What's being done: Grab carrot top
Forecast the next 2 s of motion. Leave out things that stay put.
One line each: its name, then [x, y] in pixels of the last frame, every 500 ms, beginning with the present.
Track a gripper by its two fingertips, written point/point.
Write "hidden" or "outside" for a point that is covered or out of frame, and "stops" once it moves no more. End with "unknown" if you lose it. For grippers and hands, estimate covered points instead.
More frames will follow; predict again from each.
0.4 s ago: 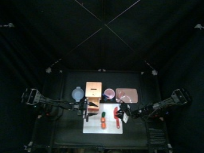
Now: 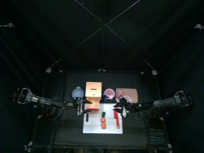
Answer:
robot's right gripper: [113, 110]/[114, 106] [113, 110]/[114, 105] [112, 110]/[116, 108] [106, 114]/[113, 112] [100, 119]/[107, 117]

